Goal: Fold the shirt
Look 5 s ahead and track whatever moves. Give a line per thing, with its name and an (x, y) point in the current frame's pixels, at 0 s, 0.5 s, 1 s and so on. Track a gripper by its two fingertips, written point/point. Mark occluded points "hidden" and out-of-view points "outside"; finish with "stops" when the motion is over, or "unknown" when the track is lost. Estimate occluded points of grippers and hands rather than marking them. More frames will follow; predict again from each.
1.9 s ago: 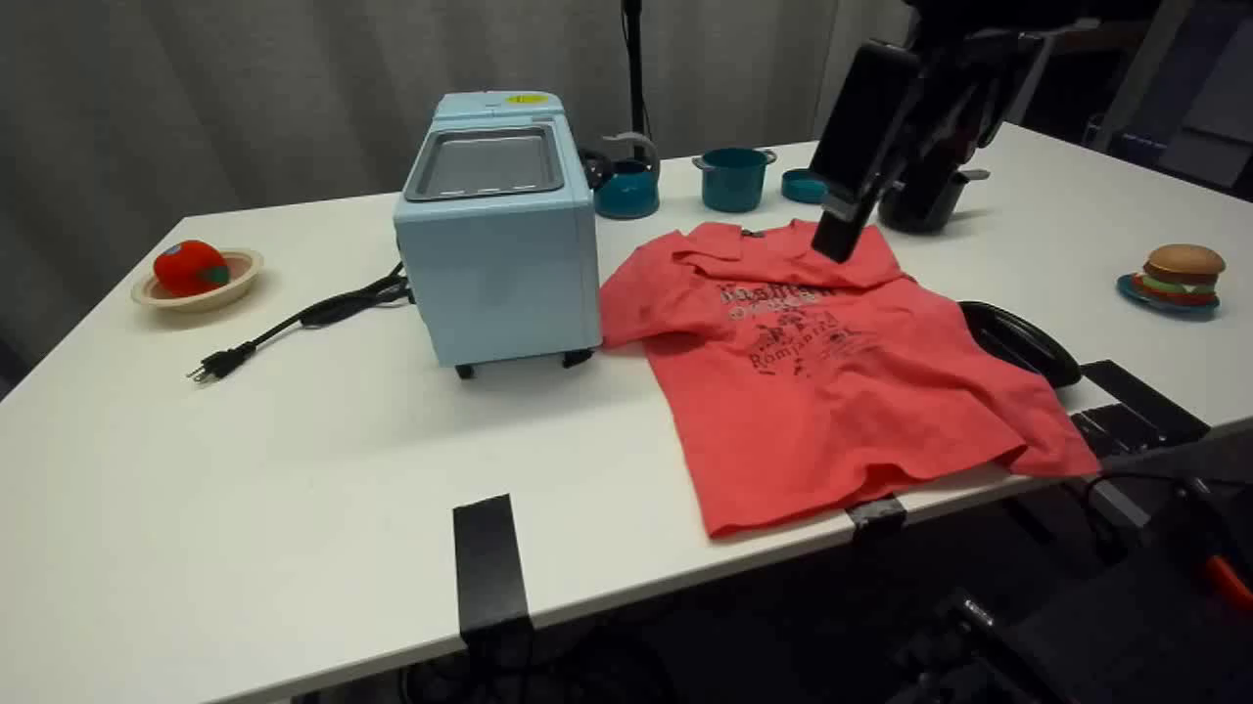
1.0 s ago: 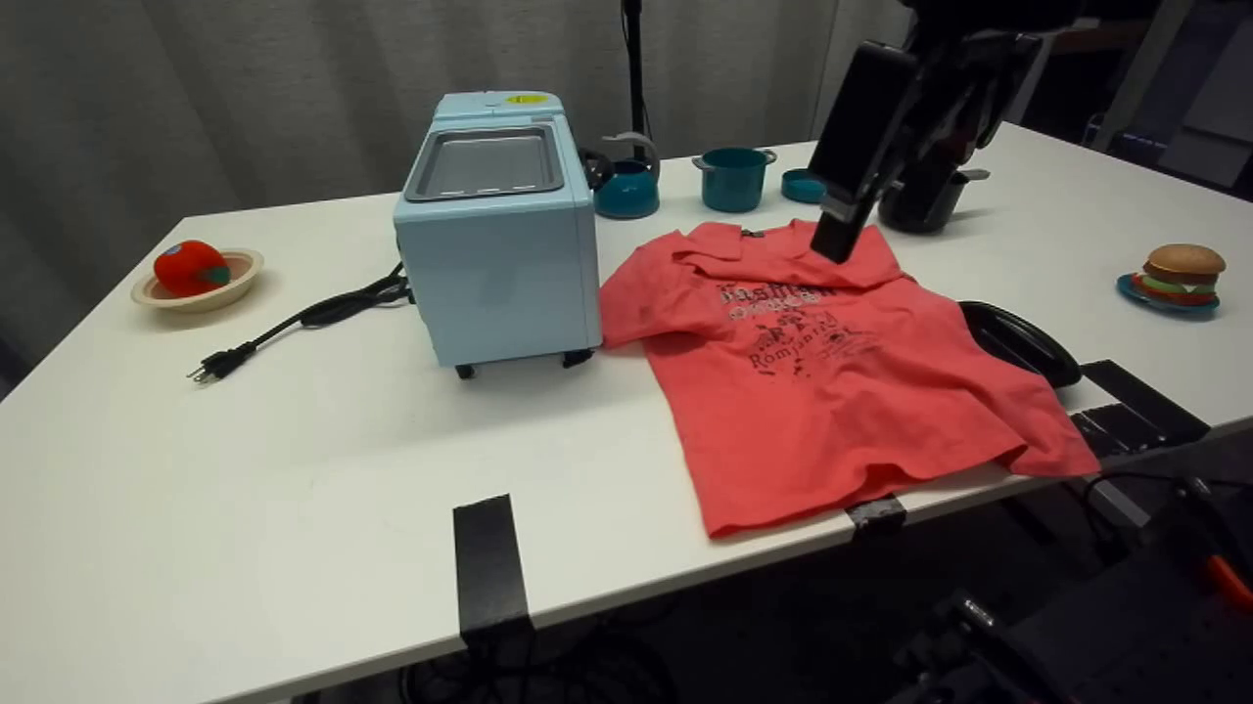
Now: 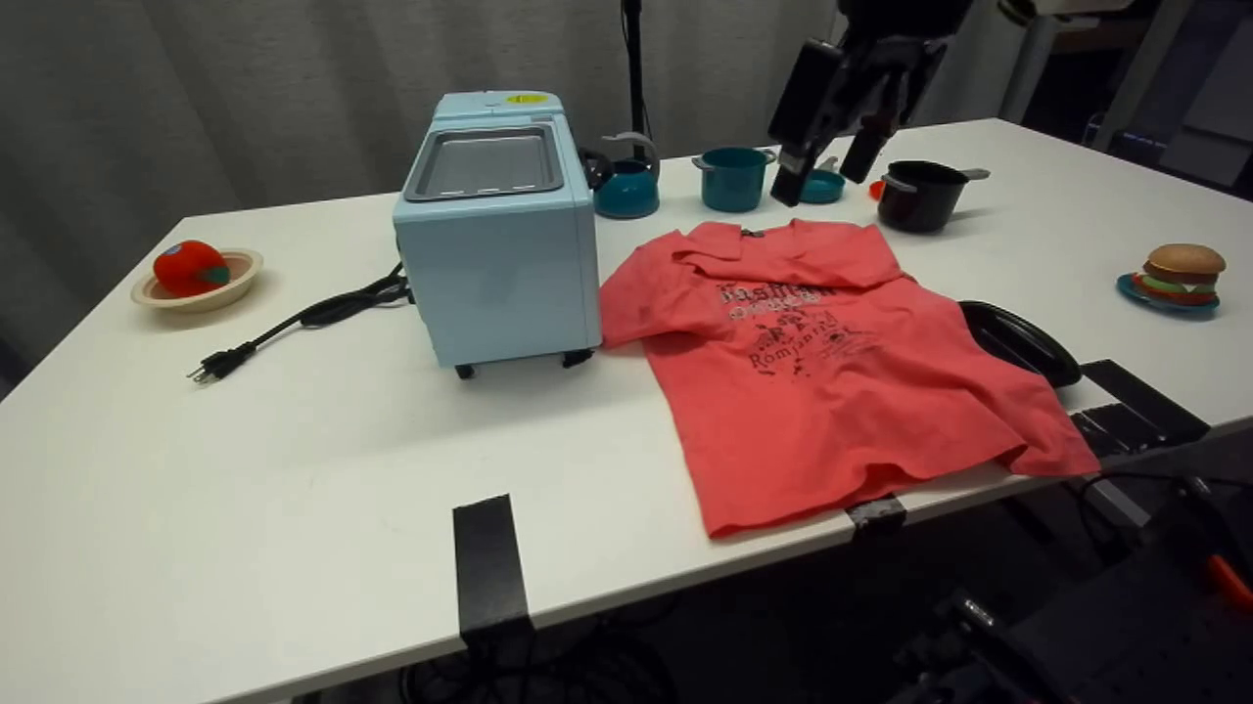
gripper: (851, 177)/(789, 199) (778, 207)/(731, 237) (768, 201)/(723, 230) (759, 222)/(728, 256) (723, 258)/(706, 299) (697, 272)/(681, 315) (680, 296)/(672, 316) (663, 301)/(662, 303) (641, 289)/(639, 292) (688, 267)/(676, 284) (708, 277)/(696, 290)

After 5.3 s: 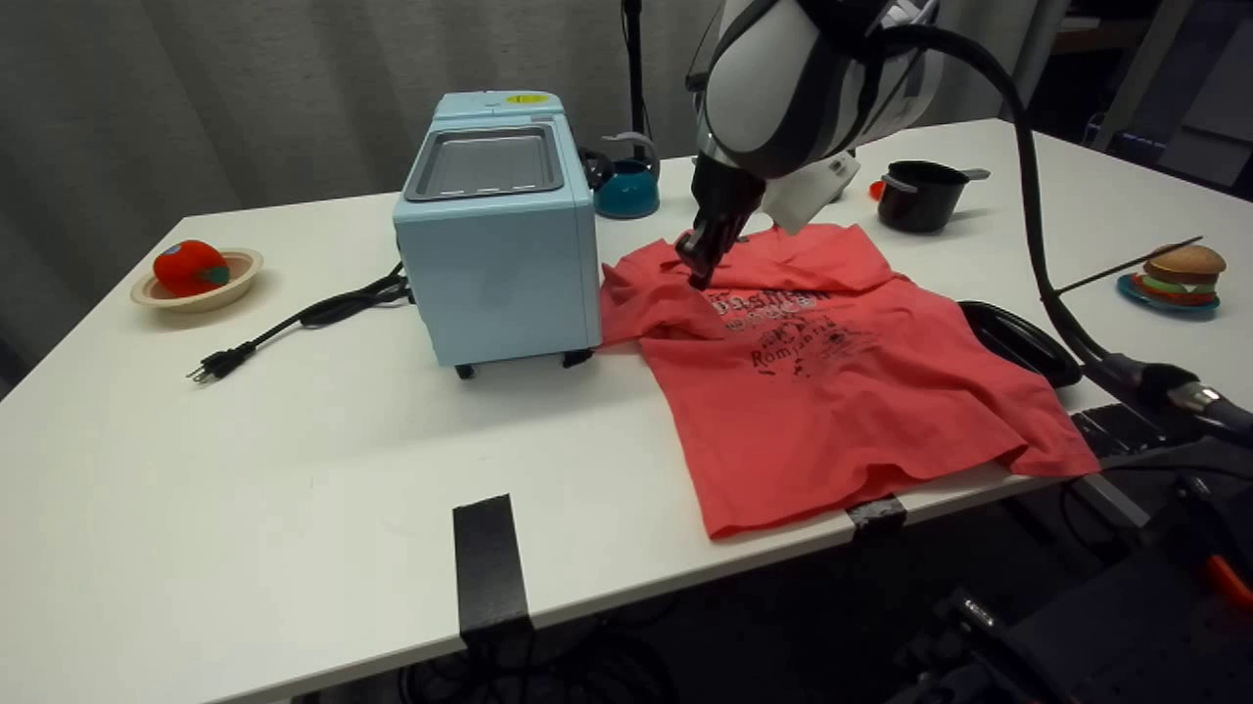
gripper: (697, 286)/(697, 286) (691, 285)/(673, 302) (683, 294)/(660, 316) (674, 311)/(671, 314) (690, 268)/(688, 269) (755, 191)/(753, 192) (831, 168)/(829, 169) (855, 172)/(829, 183) (845, 164)/(788, 188) (791, 222)/(734, 247) (765, 280)/(715, 311)

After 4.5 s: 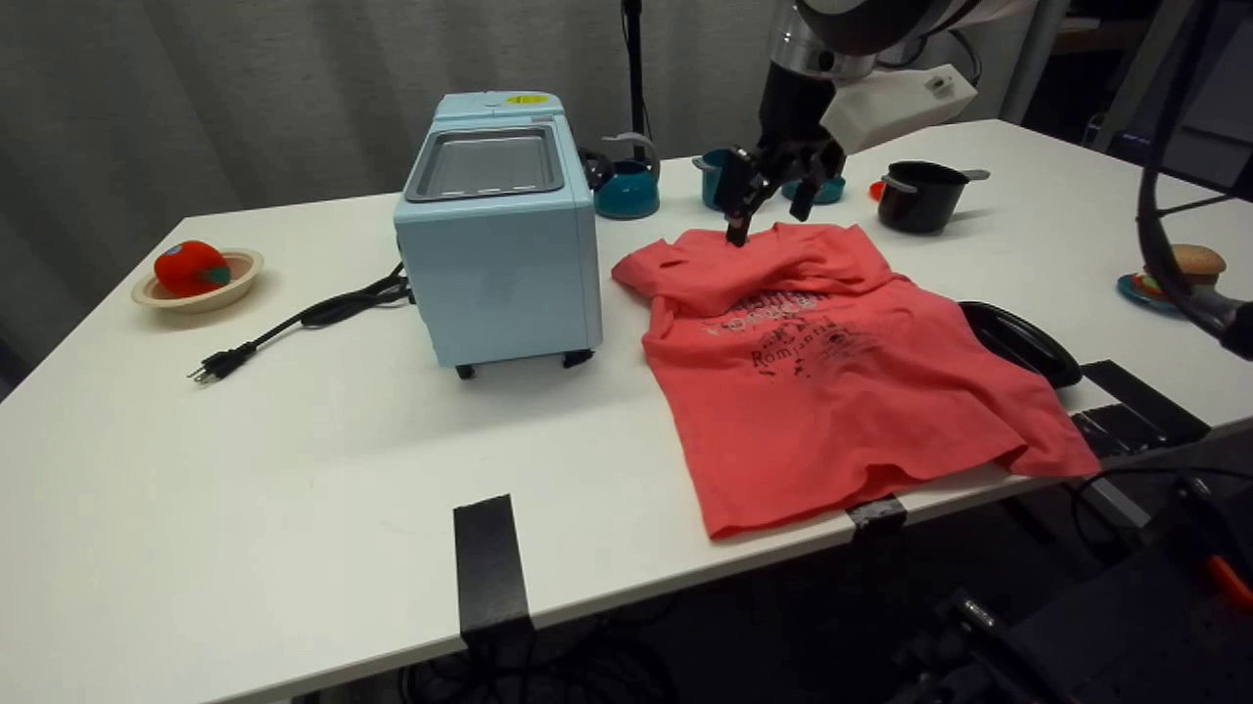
gripper: (794, 216)/(737, 241) (767, 277)/(716, 307) (752, 338)/(710, 373) (750, 394)/(721, 436) (747, 432)/(728, 481) (723, 448)/(707, 502) (702, 460)/(688, 521) (699, 482)/(693, 534) (696, 499)/(695, 513) (694, 489)/(694, 490) (693, 395)/(693, 396)

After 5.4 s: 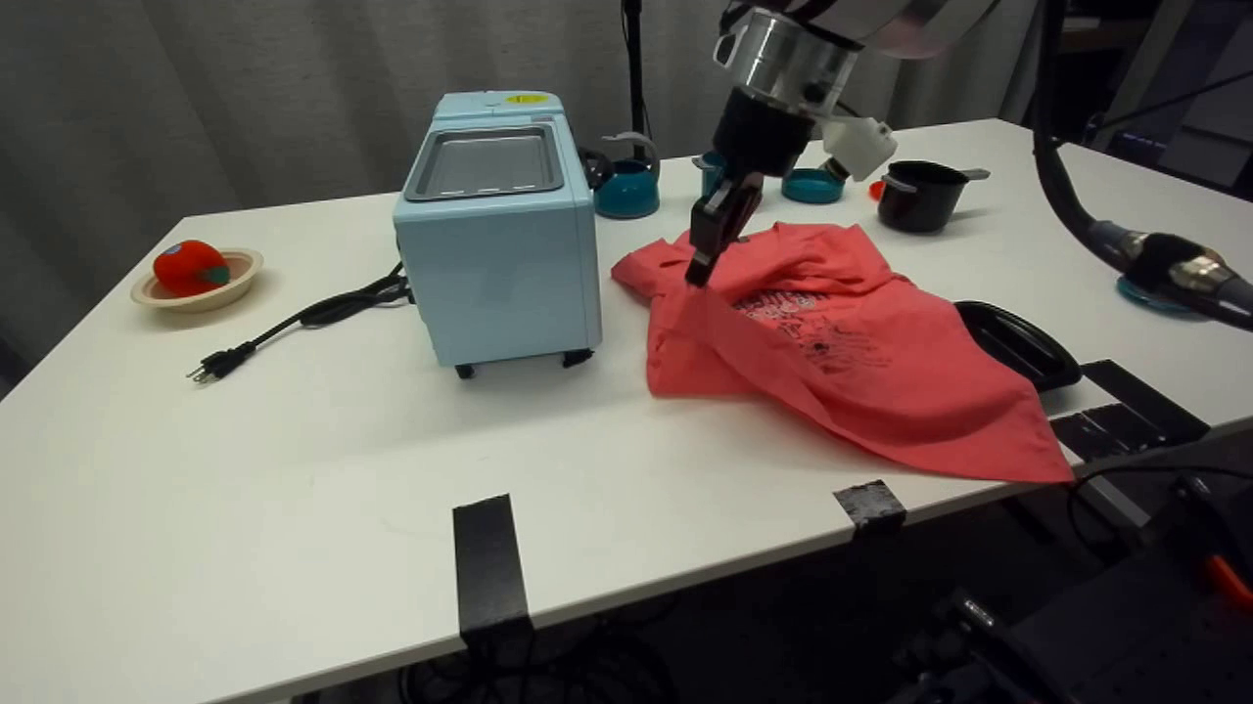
red t-shirt: (842, 350) (823, 324) (809, 310) stops
gripper: (696, 280)/(696, 280) (700, 204)/(700, 204) (712, 181)/(711, 182) (703, 164)/(682, 183) (730, 157)/(688, 192) (757, 175)/(707, 207) (779, 238)/(724, 272) (832, 290)/(776, 328) (885, 313)/(827, 351) (884, 325)/(827, 362) (871, 353)/(816, 388)

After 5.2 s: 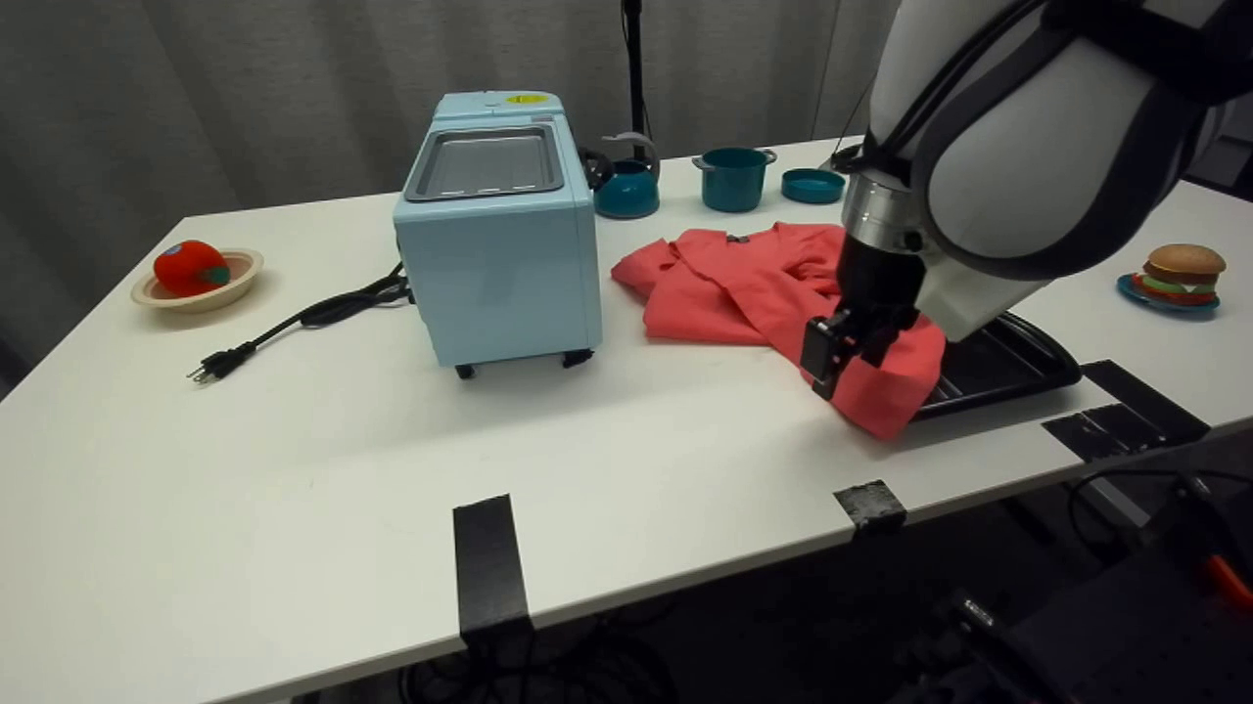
red t-shirt: (803, 309) (798, 305) (794, 302) (779, 291) (775, 280) (777, 263) (766, 271) stops
gripper: (867, 364)/(821, 394) (851, 374)/(836, 383) (831, 354)/(829, 355) (806, 286)/(804, 286) (817, 215)/(815, 215) (816, 165)/(814, 165) (814, 155)/(794, 160) (828, 130)/(774, 142) (840, 95)/(774, 106) (879, 57)/(805, 72) (903, 27)/(820, 44)

